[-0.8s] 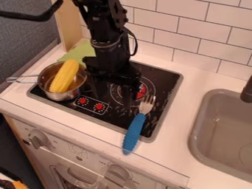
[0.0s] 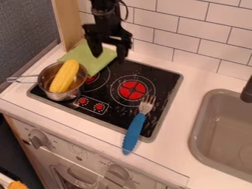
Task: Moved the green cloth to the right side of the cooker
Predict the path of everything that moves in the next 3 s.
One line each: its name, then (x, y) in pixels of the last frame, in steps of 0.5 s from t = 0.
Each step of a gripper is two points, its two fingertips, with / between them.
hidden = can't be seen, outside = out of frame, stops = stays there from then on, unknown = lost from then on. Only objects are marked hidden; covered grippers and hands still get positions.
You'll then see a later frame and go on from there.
green cloth: (88, 58) (88, 58) (89, 58) (113, 66) (133, 71) (148, 73) (157, 75)
black robot gripper: (97, 57)/(121, 64) (80, 55)/(101, 58) (78, 56)/(98, 60) (102, 64)/(124, 69) (119, 65)/(143, 70) (130, 64)/(157, 69) (136, 63)/(165, 68)

